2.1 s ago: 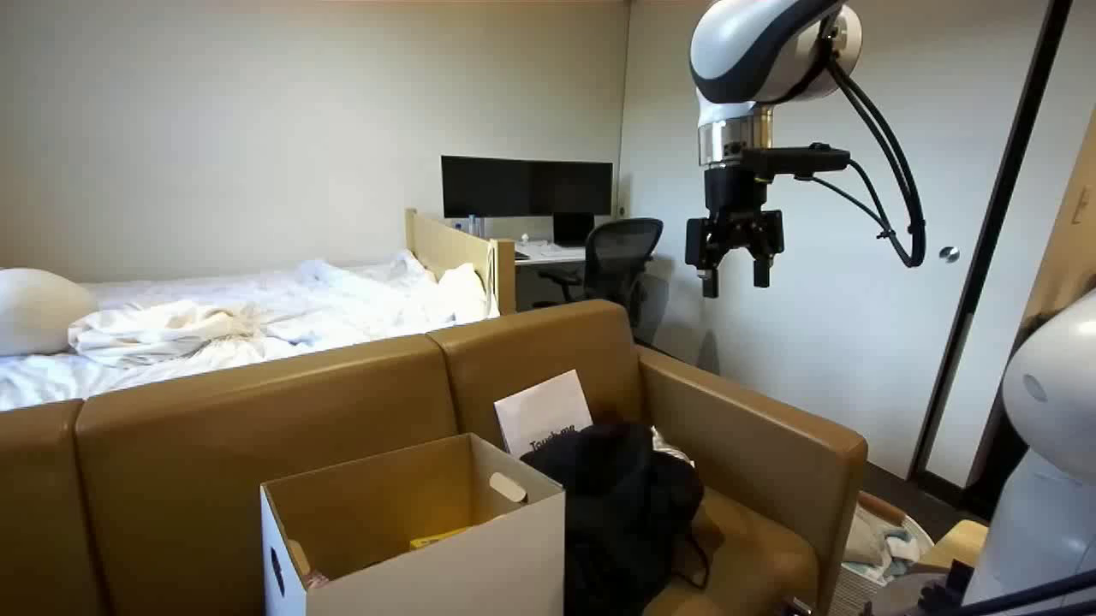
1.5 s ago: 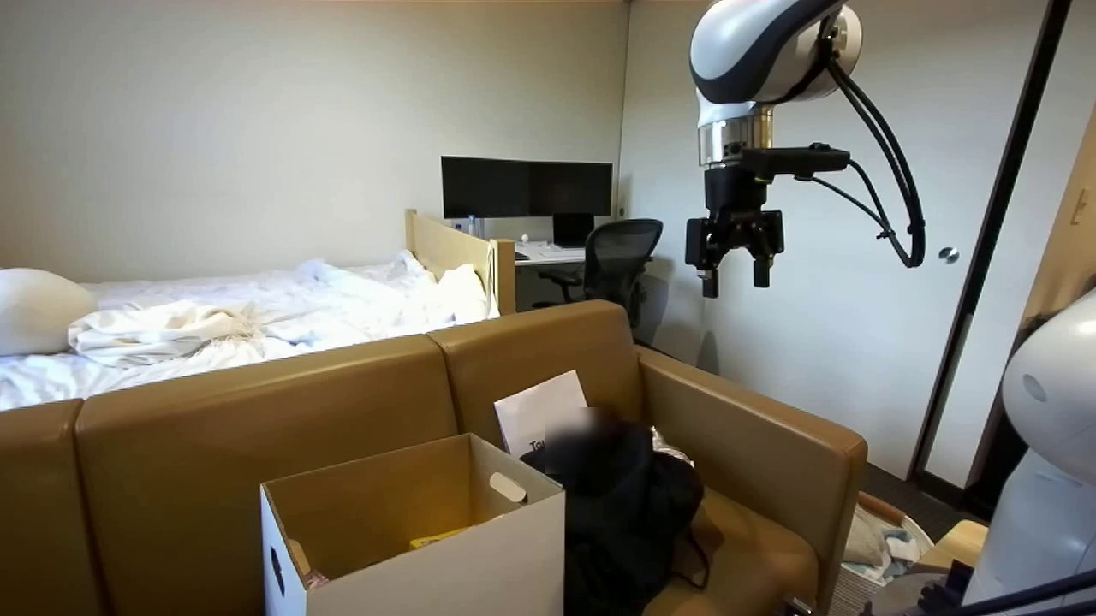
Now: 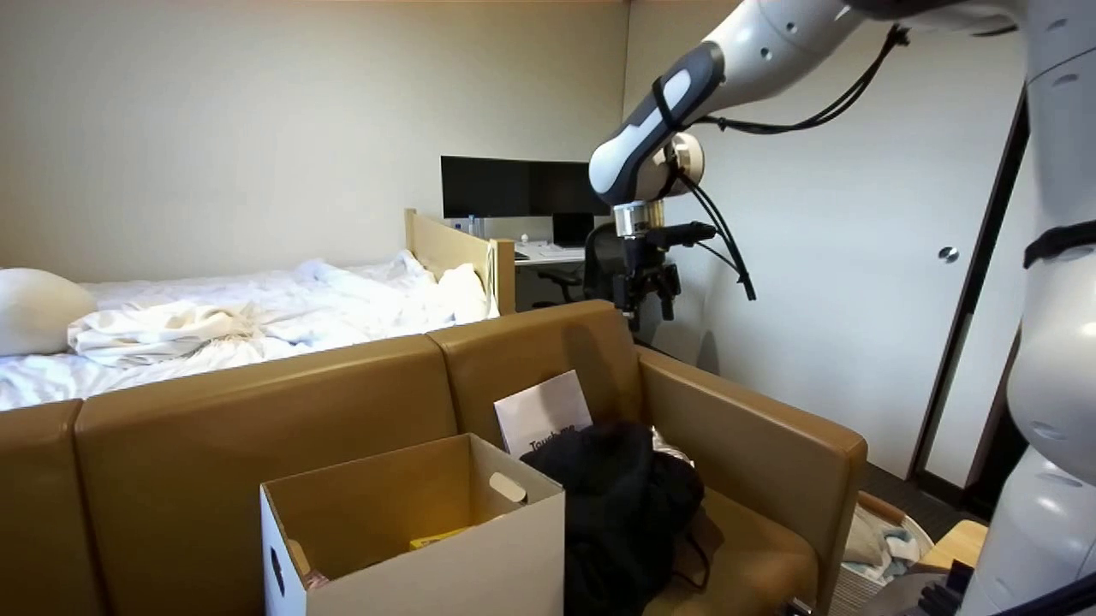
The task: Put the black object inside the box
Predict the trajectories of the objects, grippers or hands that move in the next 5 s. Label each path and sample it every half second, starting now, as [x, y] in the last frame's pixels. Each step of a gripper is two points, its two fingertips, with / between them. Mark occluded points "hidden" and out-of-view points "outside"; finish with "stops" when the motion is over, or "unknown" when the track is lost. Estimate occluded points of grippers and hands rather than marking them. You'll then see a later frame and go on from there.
black hoodie: [606, 513] [606, 513] [606, 513] [606, 513] [606, 513] [606, 513] [606, 513] [606, 513] [602, 492] [598, 469] [588, 441]
gripper: [668, 320]/[637, 331] [659, 336]/[628, 348] [639, 351]/[610, 363] [623, 396]/[594, 409] [593, 431]/[563, 442] [588, 444]/[558, 456] [585, 452]/[569, 459] [584, 456]/[582, 457] [589, 414]/[587, 415] [592, 344]/[590, 345] [583, 292]/[581, 292]

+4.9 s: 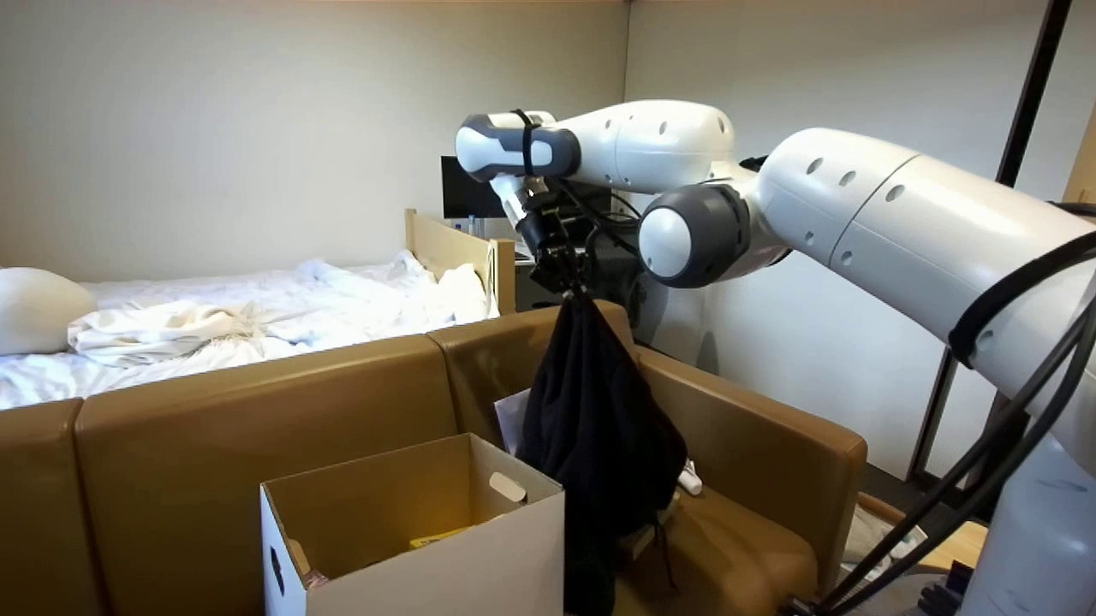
black hoodie: [594, 452] [570, 413] [569, 393] [570, 373] [542, 334] [498, 314] [430, 294] [407, 302] [405, 333] [434, 415] [446, 475]
gripper: [585, 307]/[583, 307] [568, 247]/[565, 247] [575, 197]/[571, 198] [577, 213]/[574, 214] [546, 124]/[542, 126] [497, 91]/[493, 92] [418, 75]/[414, 76] [351, 39]/[346, 39] [412, 90]/[408, 91] [441, 236]/[437, 237] [464, 351]/[461, 353]

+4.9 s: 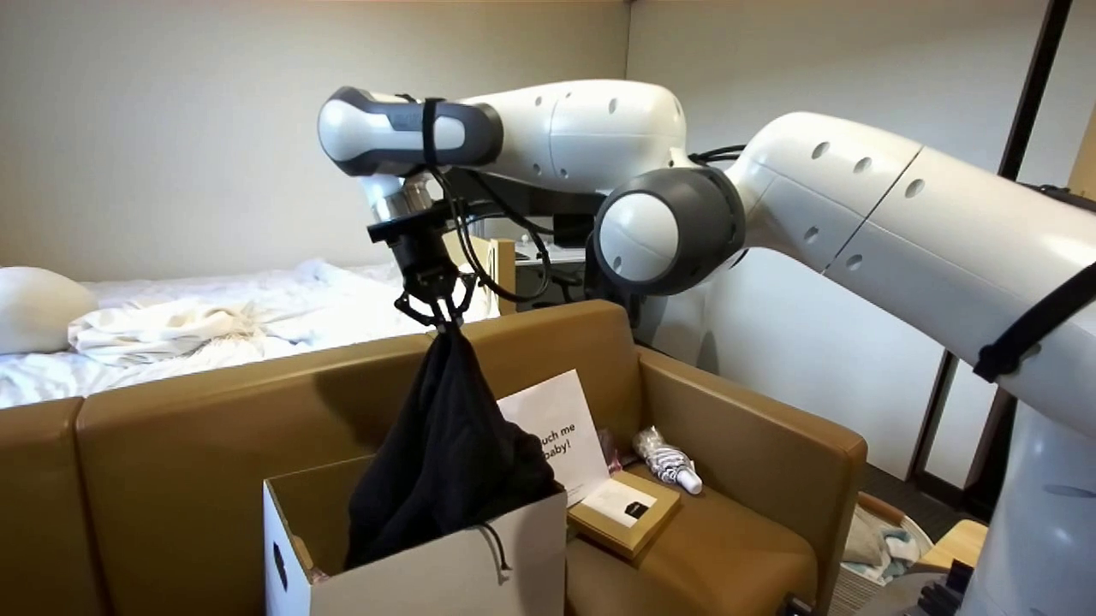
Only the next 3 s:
gripper: [462, 342]/[458, 343] [482, 368]/[477, 371] [468, 310]/[435, 325] [506, 228]/[455, 246] [538, 149]/[485, 161] [567, 108]/[514, 114] [575, 118]/[523, 117]

